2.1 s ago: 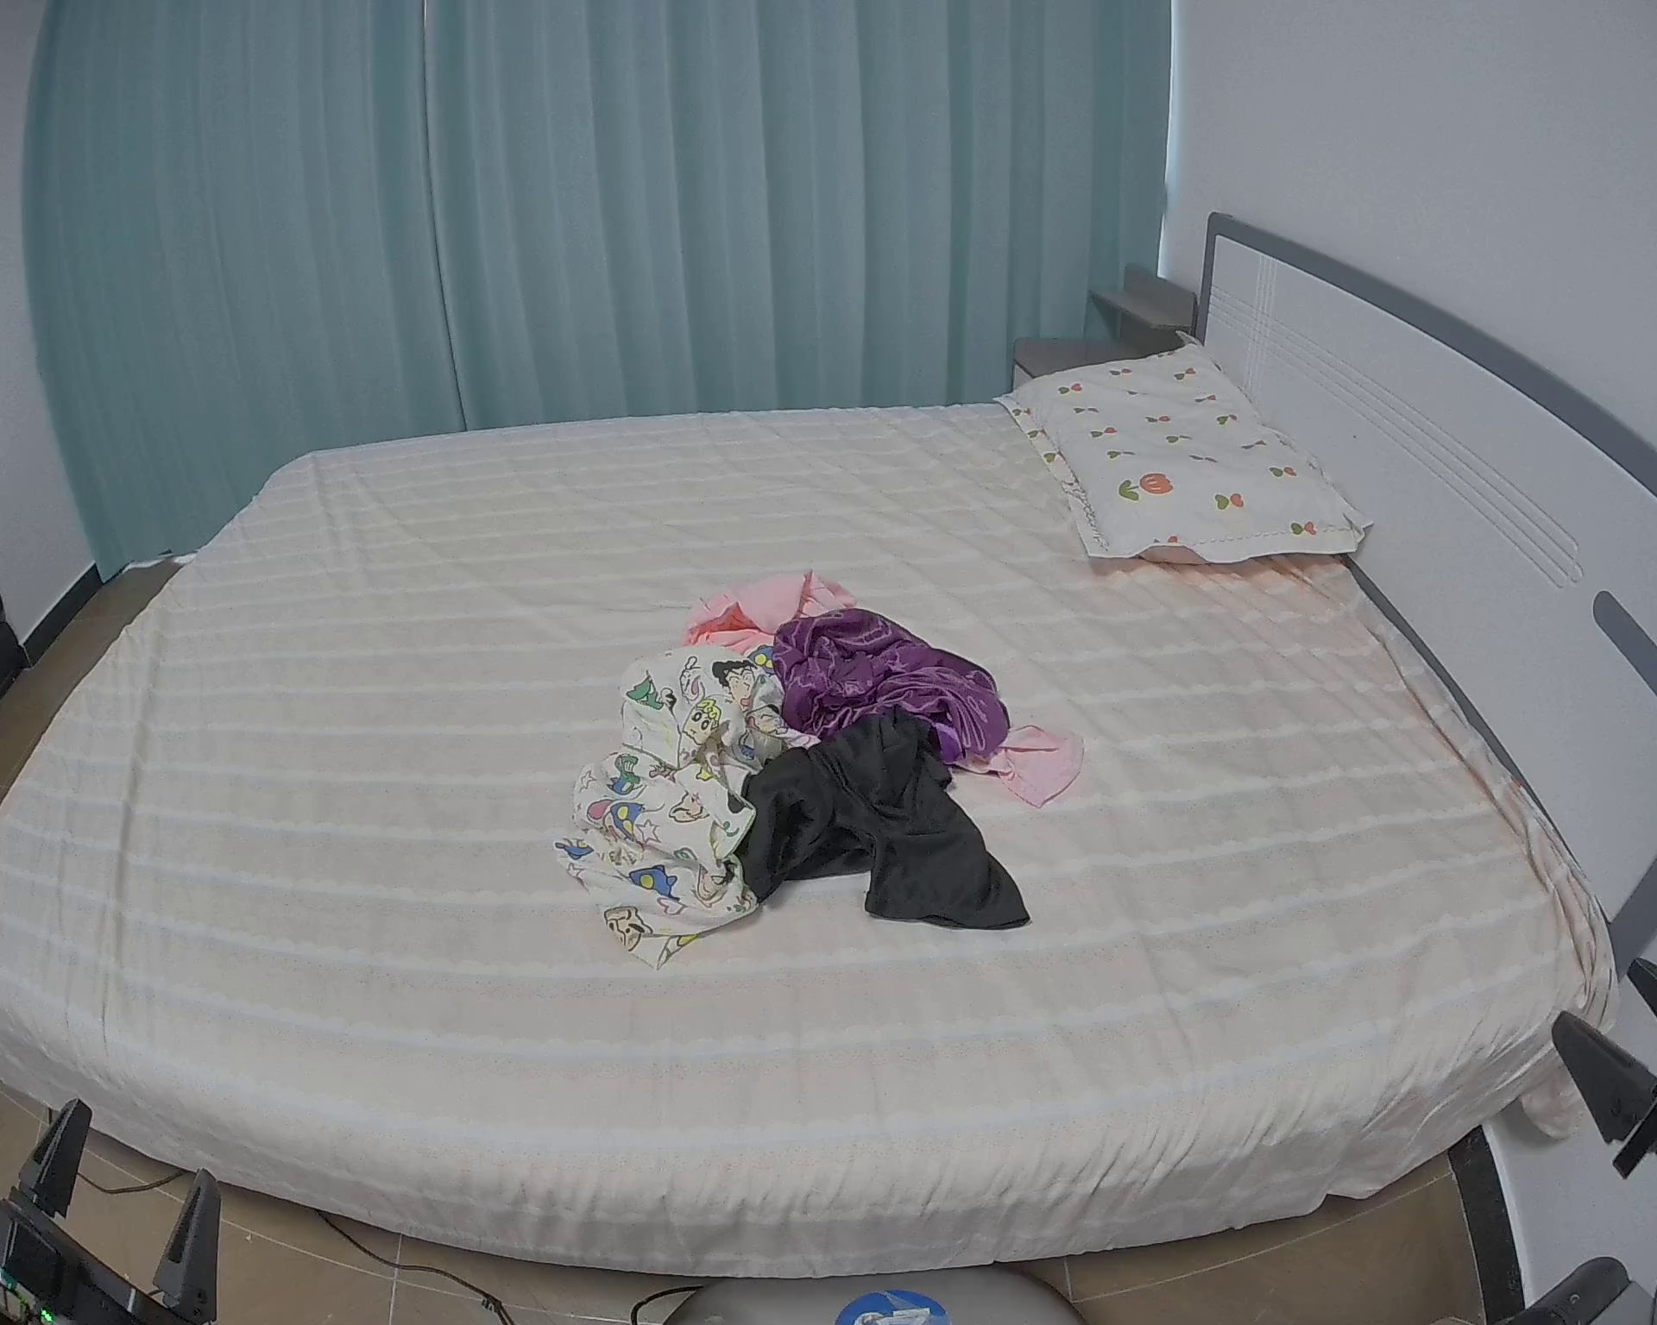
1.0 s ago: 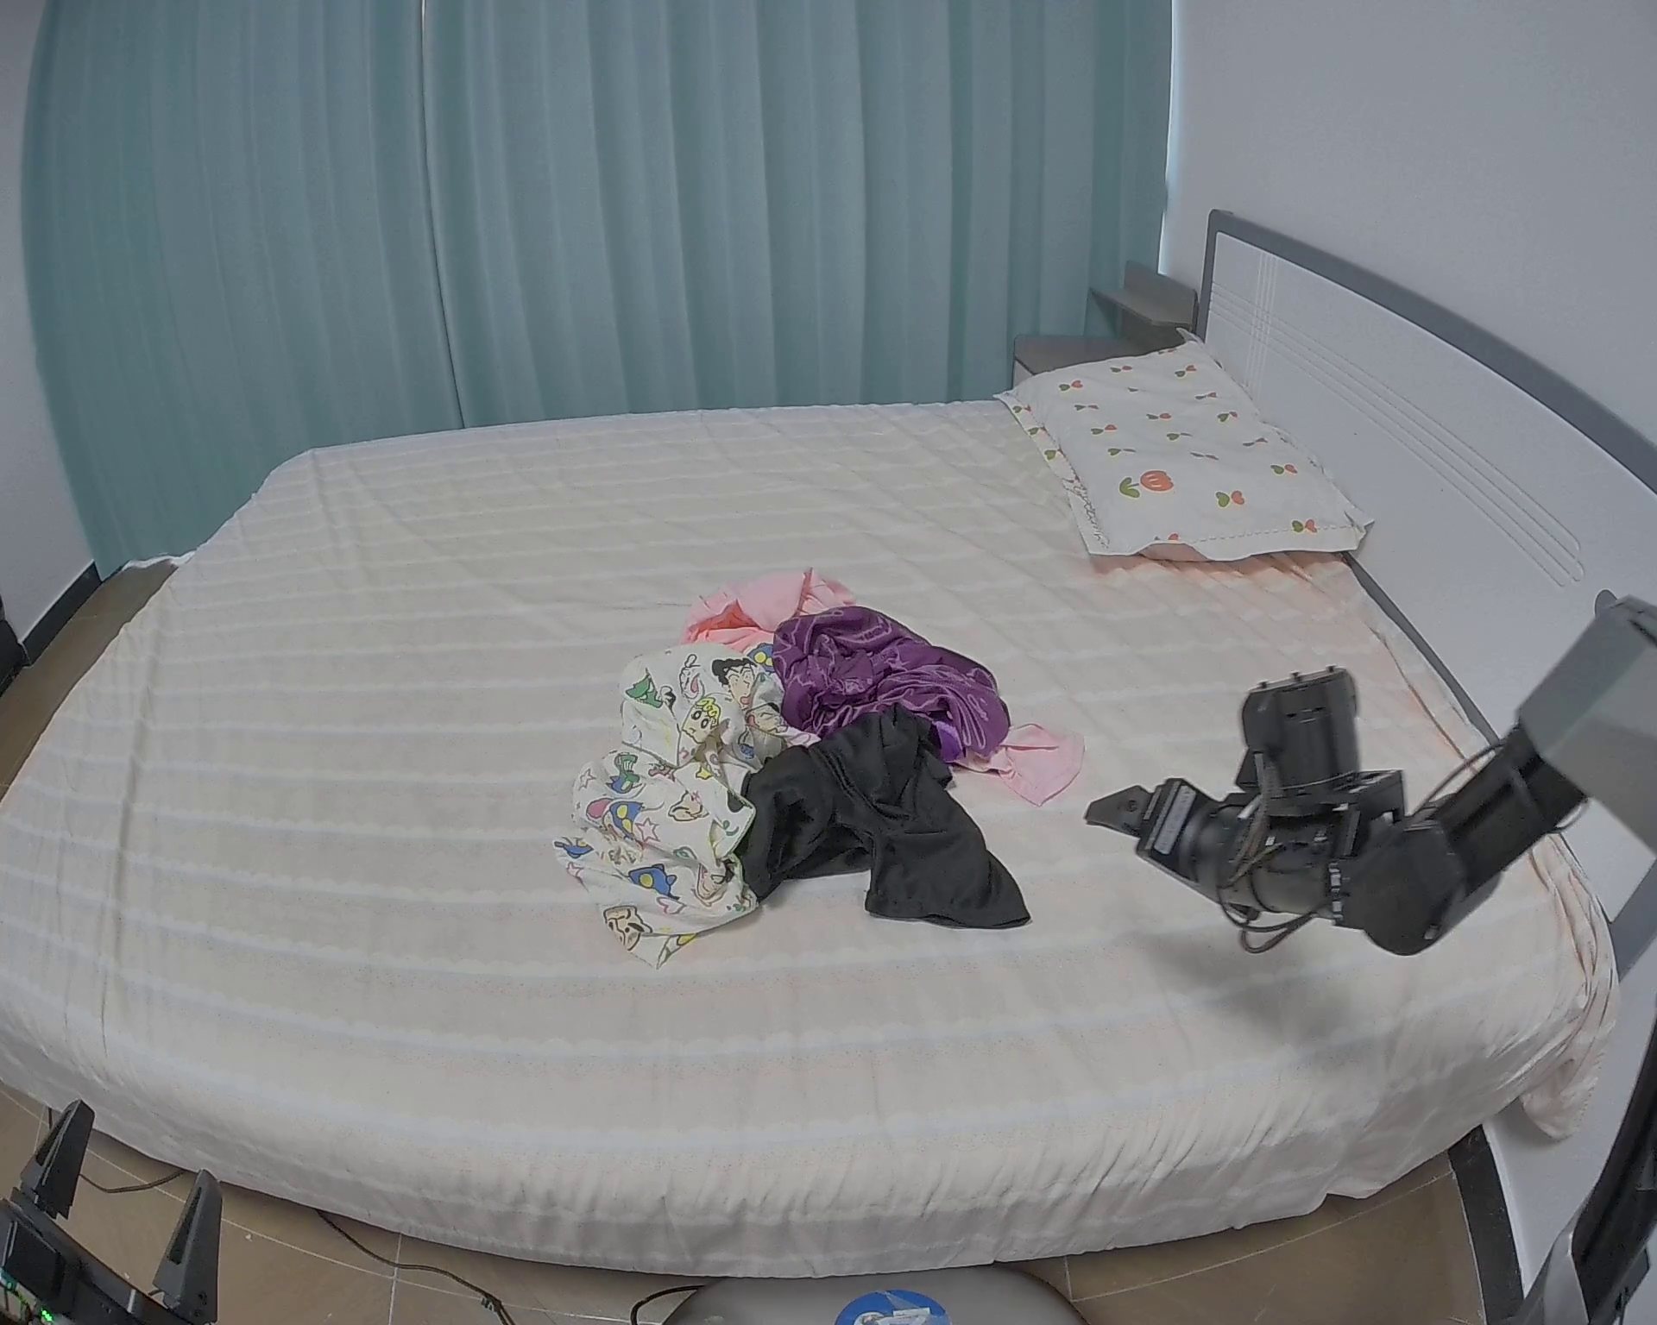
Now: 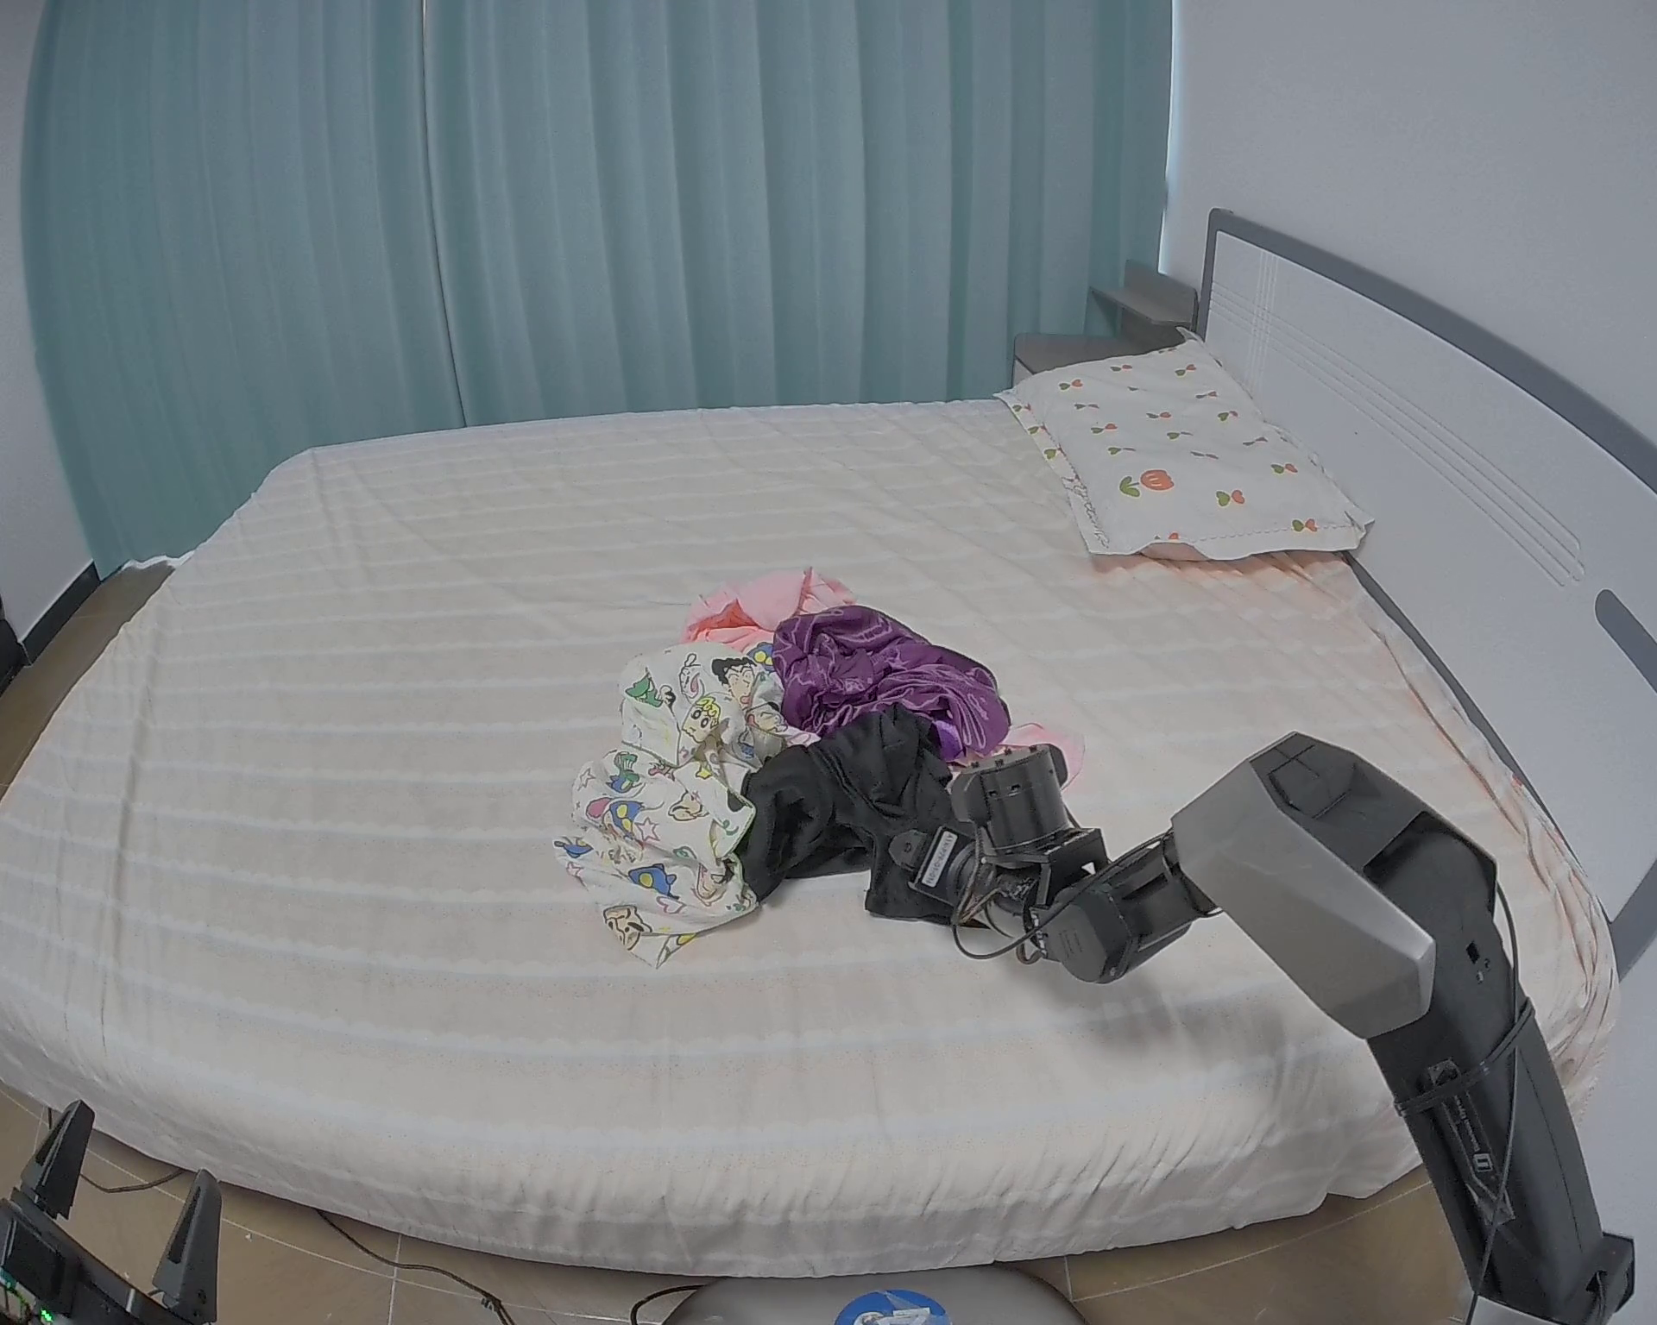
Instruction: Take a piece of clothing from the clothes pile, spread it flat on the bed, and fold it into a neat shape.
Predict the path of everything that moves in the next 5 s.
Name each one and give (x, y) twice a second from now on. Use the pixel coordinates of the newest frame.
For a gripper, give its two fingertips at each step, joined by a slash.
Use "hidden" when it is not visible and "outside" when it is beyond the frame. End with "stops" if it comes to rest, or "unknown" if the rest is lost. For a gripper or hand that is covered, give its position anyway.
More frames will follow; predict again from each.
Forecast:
black T-shirt: (878, 820) (878, 820) (878, 820) (877, 821) (876, 822) (879, 826) (902, 839) (933, 843) (957, 839) stops
robot's left gripper: (87, 1106)/(206, 1175) (87, 1106)/(206, 1175) (87, 1106)/(206, 1175) (87, 1106)/(206, 1175) (87, 1106)/(206, 1175) (87, 1106)/(207, 1175) (65, 1083)/(176, 1154) (79, 924)/(171, 970) (371, 915)/(505, 935) (676, 958)/(829, 973) (737, 896)/(876, 908)
robot's right gripper: (901, 842)/(990, 881) (935, 880)/(941, 883) (999, 945)/(1004, 946) (949, 857)/(1046, 882) (920, 856)/(1010, 875) (969, 888)/(975, 890) (1033, 928)/(1037, 931) (1113, 844)/(1115, 850) (1157, 772)/(1159, 778) (1090, 714)/(1091, 720) (1088, 703)/(1088, 709)

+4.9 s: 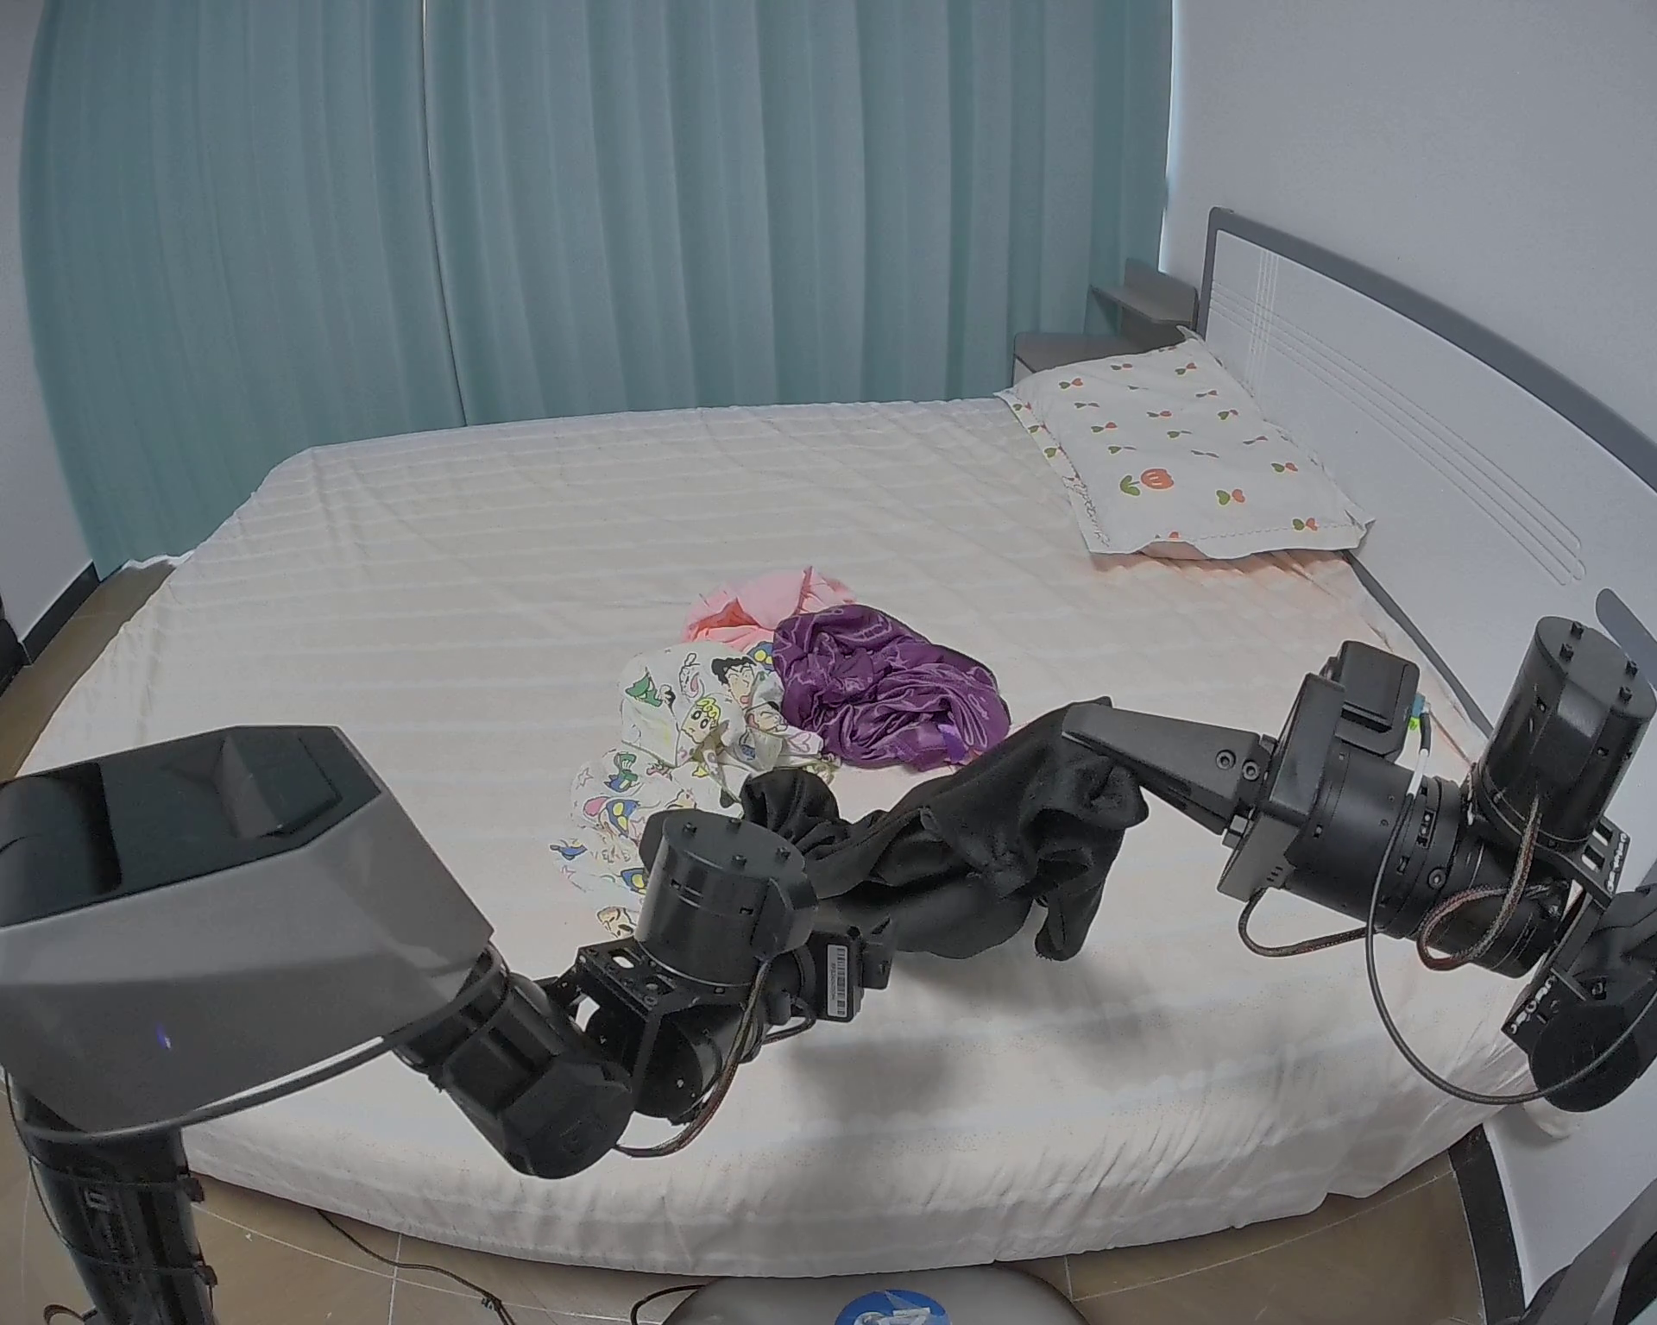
black T-shirt: (955, 838) (961, 838) (967, 837) (968, 826) (947, 801) (907, 822) (867, 844) (853, 833) (853, 815) (828, 808) (792, 804)
robot's left gripper: (740, 904)/(883, 917) (711, 883)/(845, 891) (758, 859)/(834, 859) (737, 853)/(745, 852) (669, 688)/(679, 684) (627, 736)/(635, 731) (617, 821)/(624, 815) (573, 793)/(579, 786) (540, 797)/(546, 790) (490, 753)/(496, 746) (447, 714)/(453, 707)
robot's right gripper: (1084, 706)/(1084, 712) (1103, 693)/(1103, 699) (1103, 684)/(1102, 690) (1141, 644)/(1141, 651) (1168, 467)/(1170, 473) (1094, 581)/(1098, 586) (1079, 625)/(1083, 629) (1070, 612)/(1074, 617) (1050, 572)/(1054, 577) (1016, 526)/(1020, 531) (959, 511)/(964, 516)

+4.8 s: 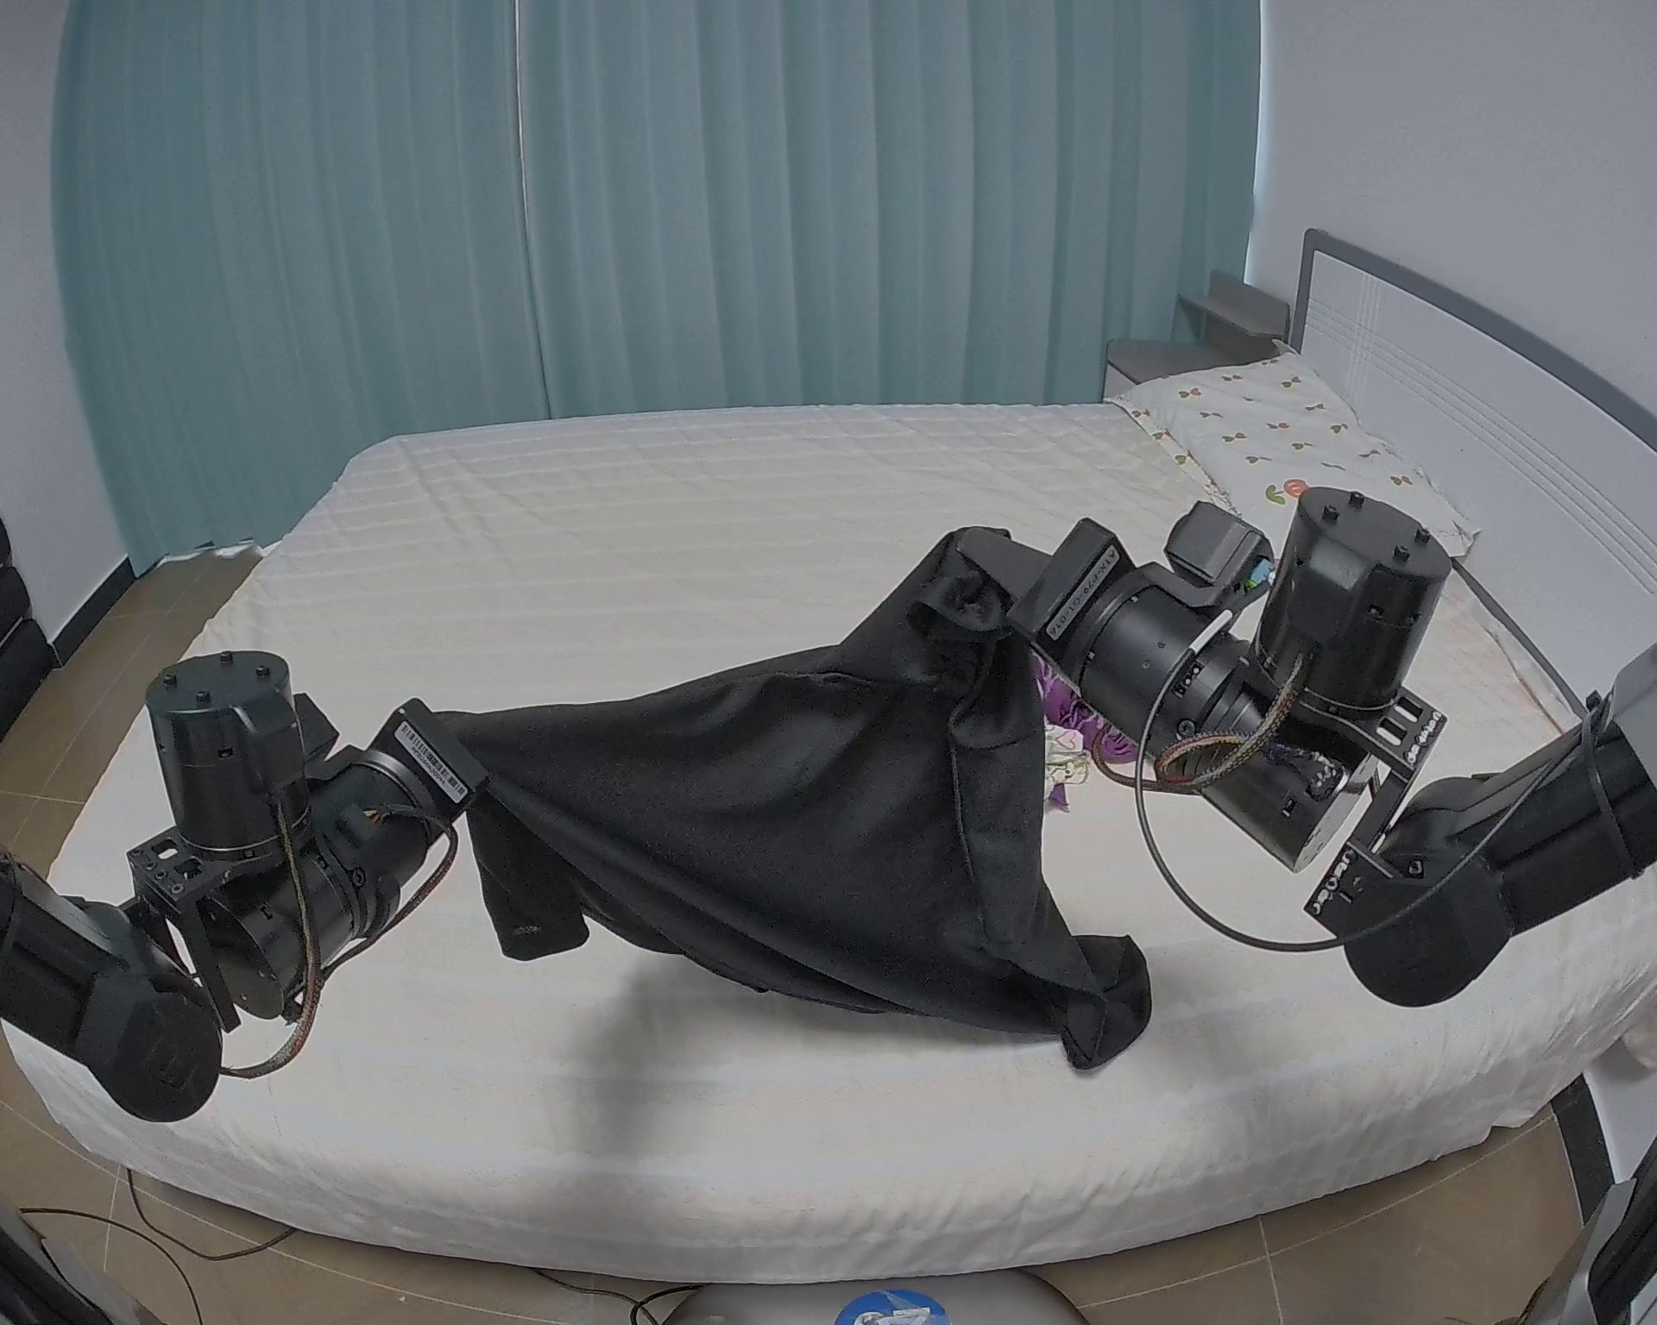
black T-shirt: (805, 805) (771, 802) (779, 838) (795, 784) (799, 726) (761, 685) (756, 775) (761, 872) (750, 958) (739, 990) (736, 993)
robot's left gripper: (467, 736)/(473, 729) (424, 696)/(430, 689) (458, 738)/(464, 731) (461, 763)/(467, 756) (375, 669)/(380, 660) (345, 600)/(351, 591) (438, 631)/(444, 623) (509, 670)/(514, 664) (513, 758)/(571, 701) (464, 767)/(555, 711) (398, 734)/(493, 699)
robot's right gripper: (974, 533)/(979, 538) (956, 499)/(961, 505) (989, 557)/(994, 562) (1023, 584)/(1027, 589) (1165, 316)/(1168, 324) (1157, 221)/(1159, 229) (1037, 395)/(1042, 400) (1024, 481)/(1028, 485) (936, 576)/(1022, 630) (958, 704)/(1047, 750) (954, 763)/(1047, 804)

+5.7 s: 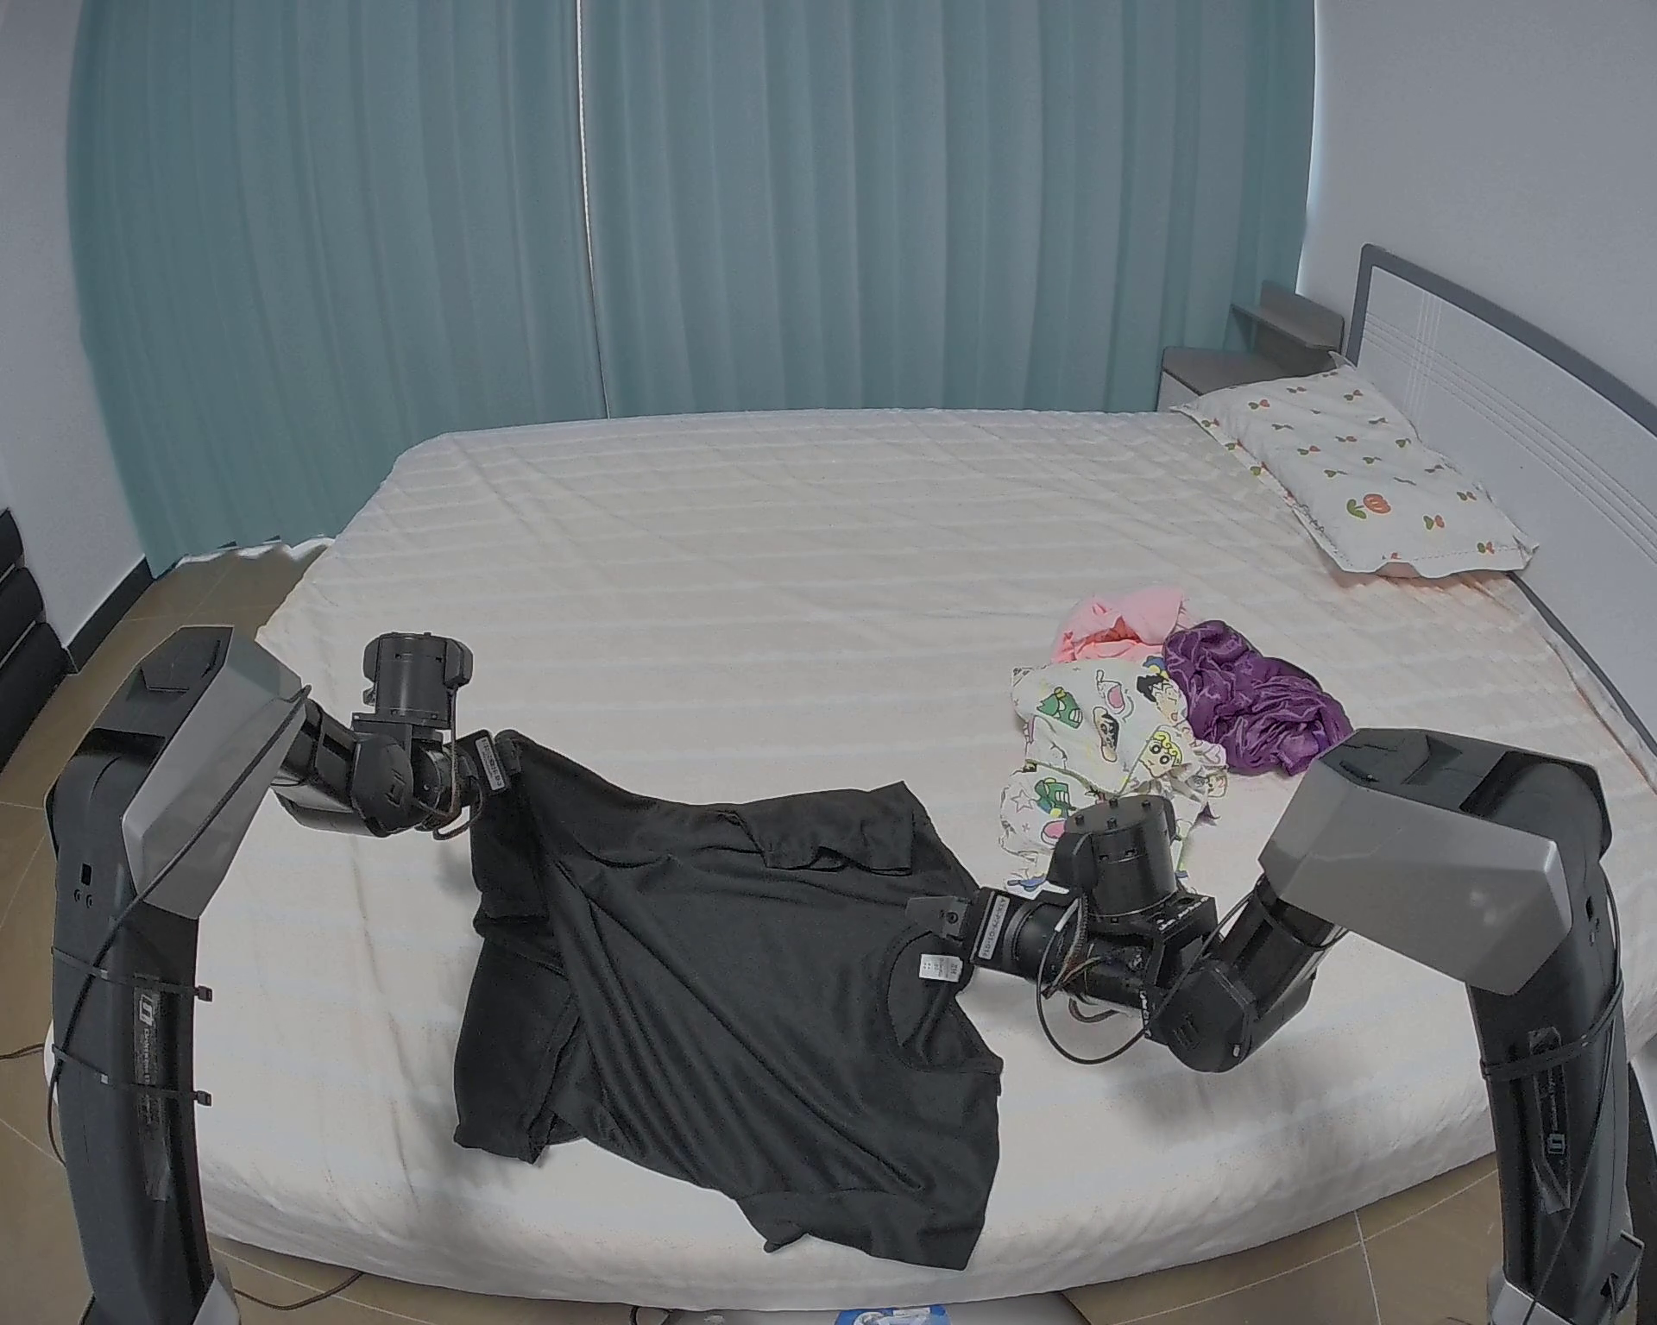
black T-shirt: (733, 996) (733, 996) (733, 996) (742, 994) (754, 992) (756, 995) (756, 996) (755, 984) (761, 967) (800, 963) (839, 958)
robot's left gripper: (412, 798)/(504, 762) (402, 805)/(492, 765) (402, 805)/(491, 764) (403, 803)/(491, 760) (410, 822)/(497, 780) (430, 851)/(515, 807) (414, 876)/(491, 813) (411, 990)/(485, 921) (413, 1010)/(482, 931) (412, 995)/(478, 912) (452, 1031)/(534, 961)
robot's right gripper: (919, 902)/(1005, 927) (946, 937)/(951, 939) (911, 927)/(1007, 953) (976, 921)/(982, 923) (1042, 849)/(1048, 852) (997, 840)/(1087, 875) (994, 876)/(1089, 909) (996, 948)/(1096, 980) (993, 963)/(1095, 997) stops

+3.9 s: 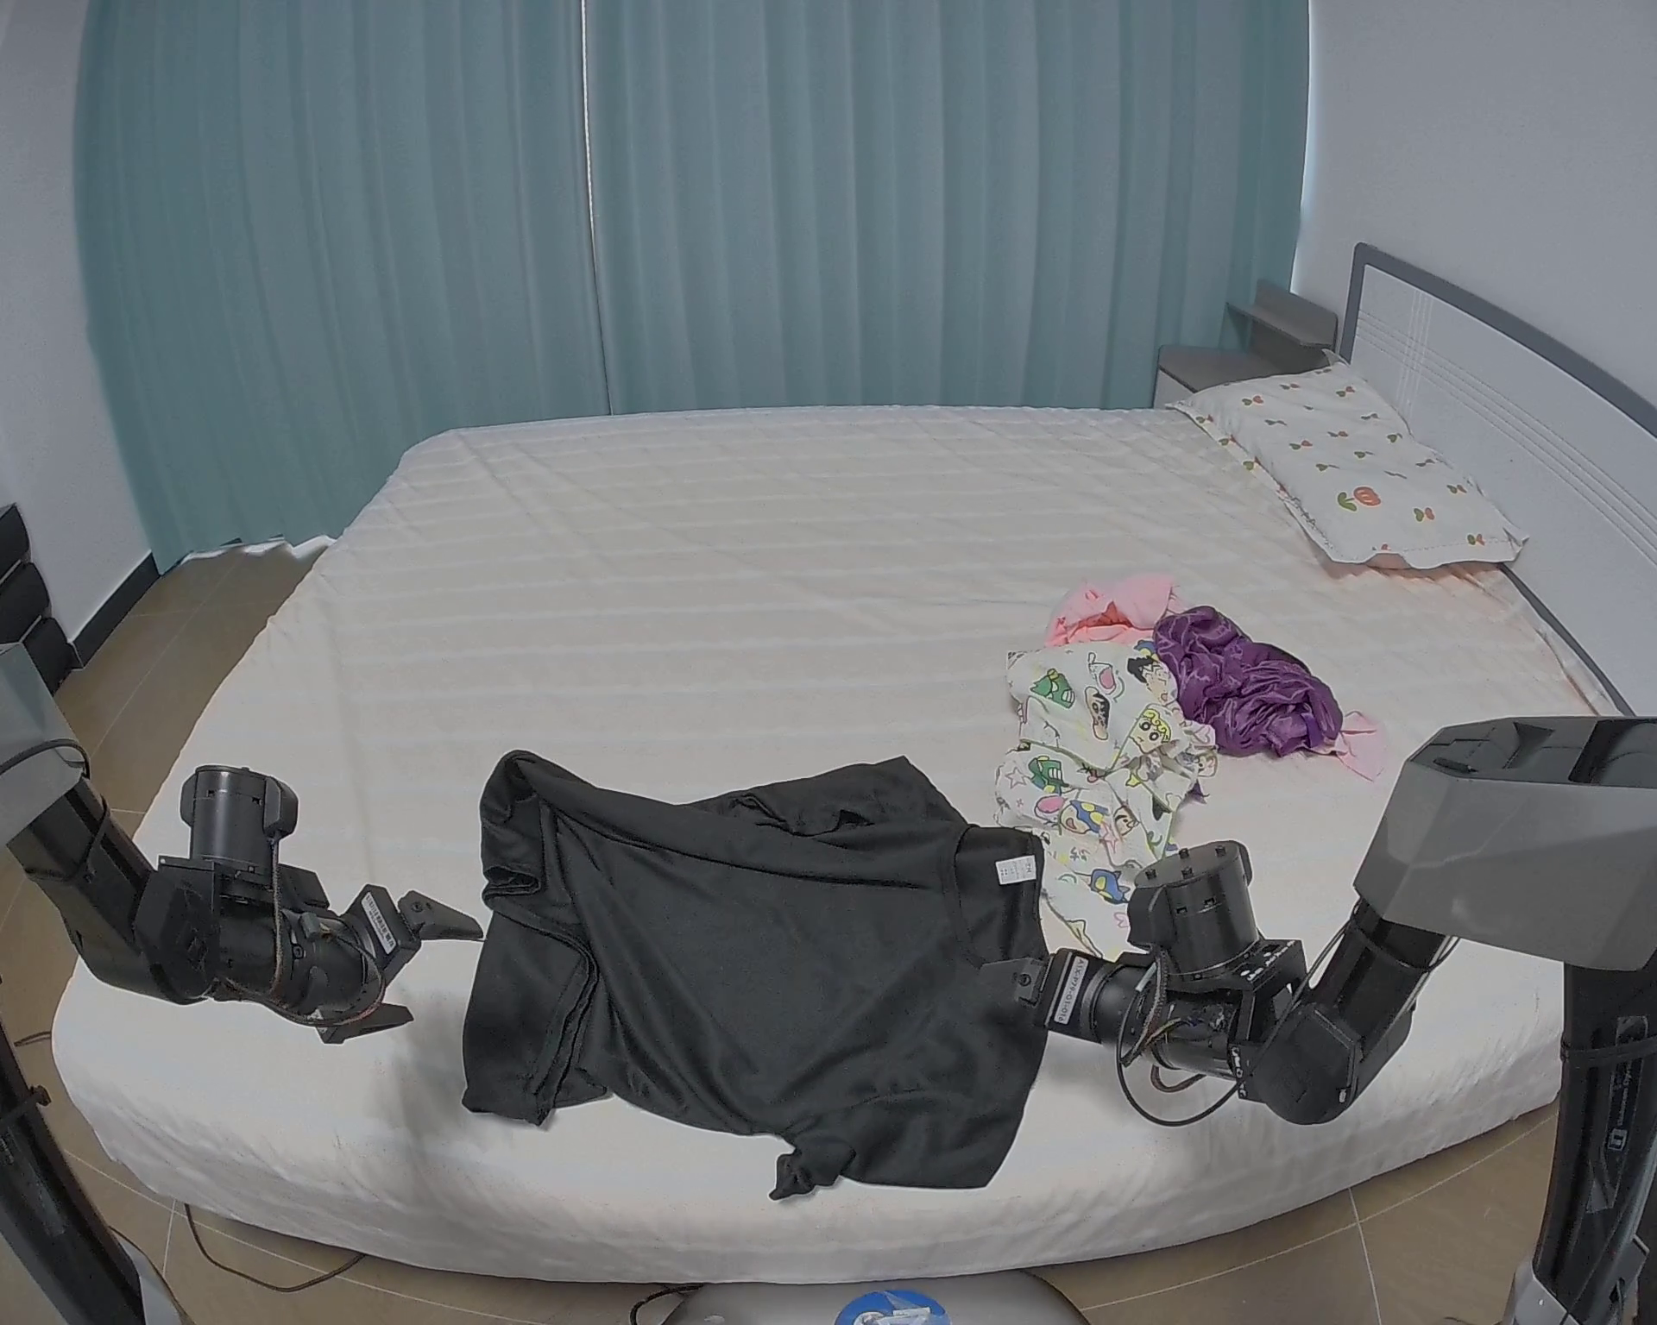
black T-shirt: (753, 968) (792, 964) (831, 959) (847, 963) (847, 963) (840, 964) (823, 968) (805, 971) (804, 977) (817, 985) (810, 991)
robot's left gripper: (412, 1010)/(481, 931) (418, 996)/(483, 912) (431, 1014)/(507, 940) (529, 1071)/(636, 1026) (585, 1089)/(616, 1080) (510, 1097)/(516, 1094) (419, 1077)/(425, 1074) (424, 1093)/(429, 1090) (428, 1141)/(434, 1138) (417, 1157)/(456, 1144) (397, 1063)/(493, 1009)
robot's right gripper: (992, 964)/(1094, 998) (993, 961)/(1094, 995) (994, 961)/(1096, 996) (995, 965)/(1096, 1000) (996, 978)/(1098, 1011) (1033, 1030)/(1138, 1056) (1060, 1053)/(1166, 1074) (1057, 1043)/(1128, 1055) (1165, 1025)/(1170, 1026) (1183, 1014)/(1218, 1016) (1128, 980)/(1224, 1009)

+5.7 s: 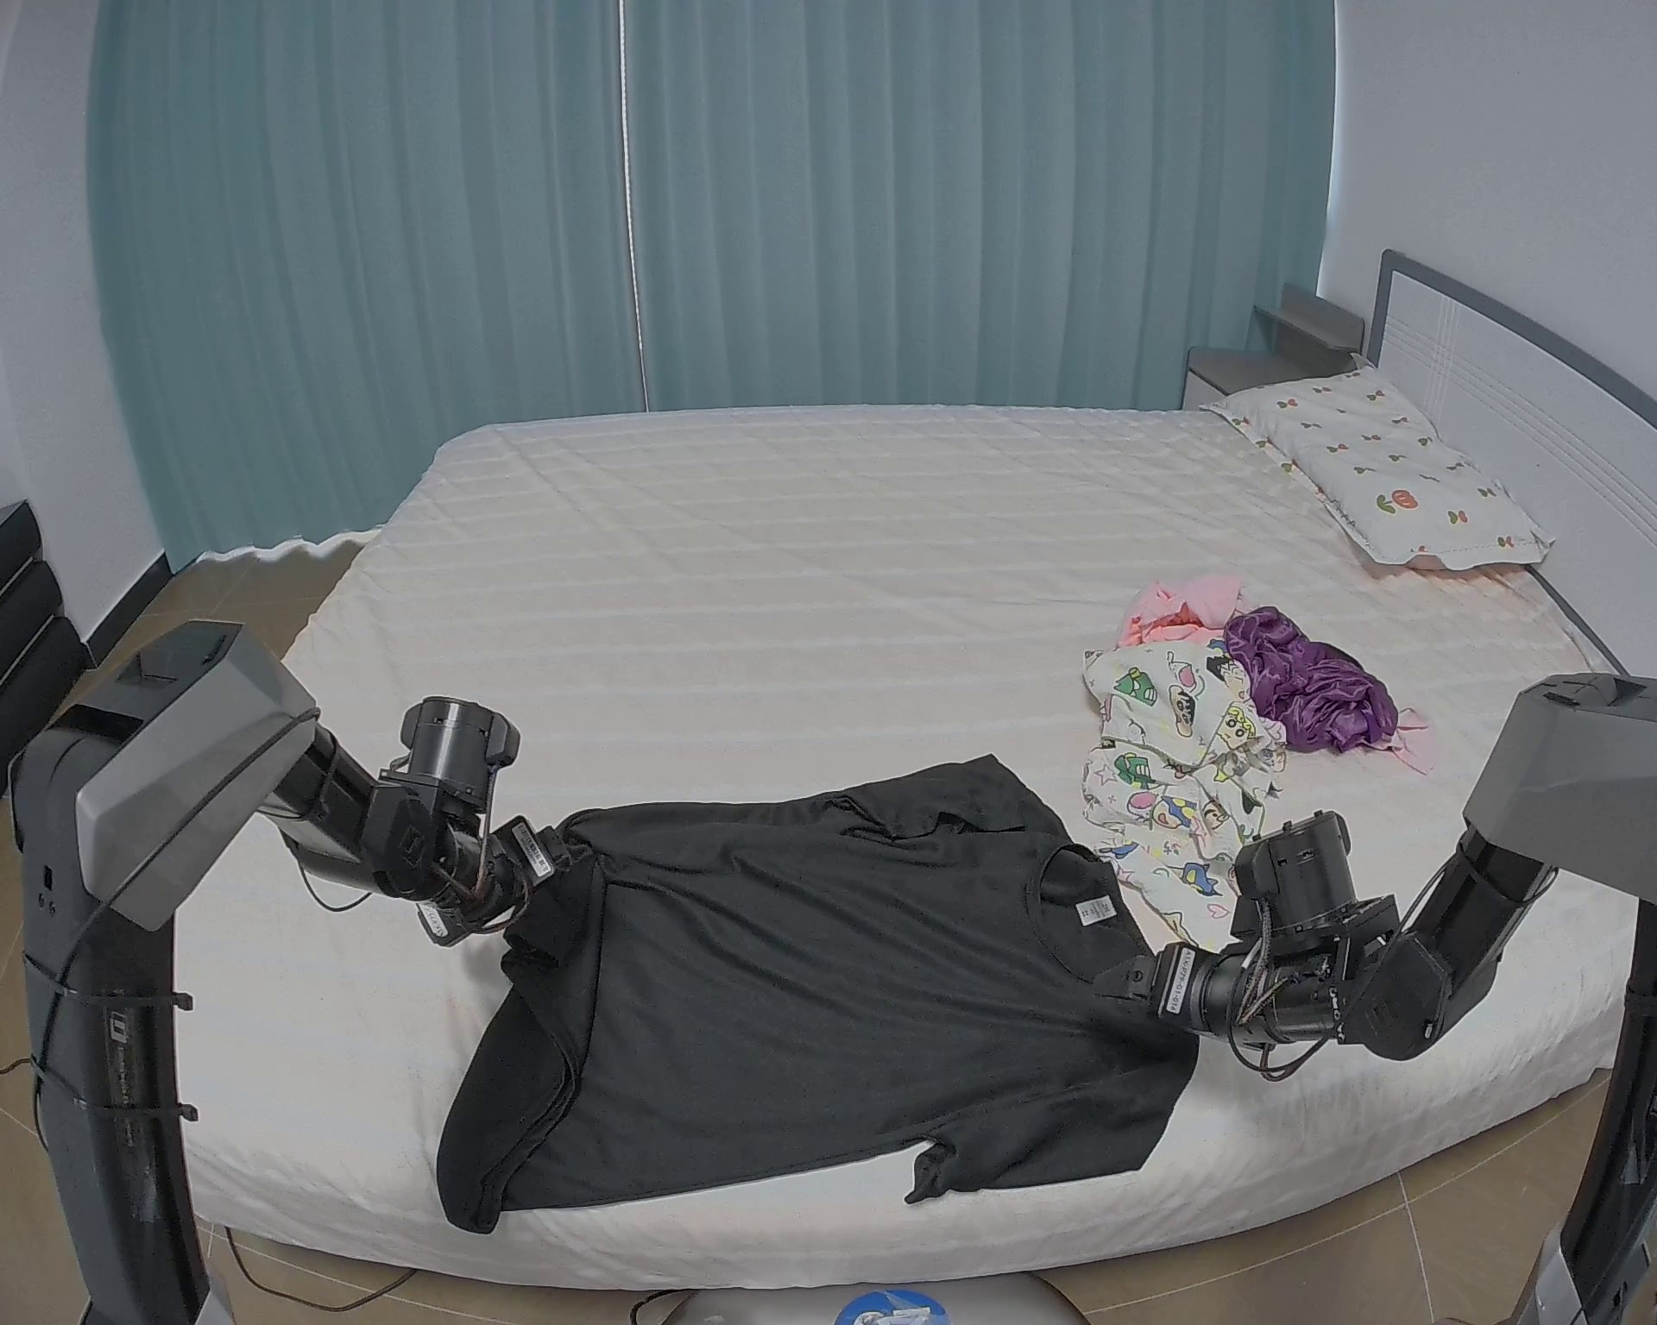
black T-shirt: (810, 991) (809, 990) (794, 985) (768, 980) stops
robot's left gripper: (482, 924)/(572, 868) (527, 900)/(532, 897) (492, 765)/(497, 762) (456, 771)/(486, 757) (424, 799)/(501, 747) (424, 906)/(502, 849) (418, 1069)/(500, 1017) (421, 1129)/(517, 1098) (451, 1134)/(459, 1132) (397, 1139)/(402, 1138) (334, 1139)/(429, 1114)
robot's right gripper: (1102, 978)/(1199, 1010) (1103, 972)/(1199, 1005) (1101, 973)/(1198, 1005) (1095, 995)/(1193, 1024) (1096, 998)/(1193, 1028) (1098, 1007)/(1195, 1037) (1087, 994)/(1182, 1030) stops

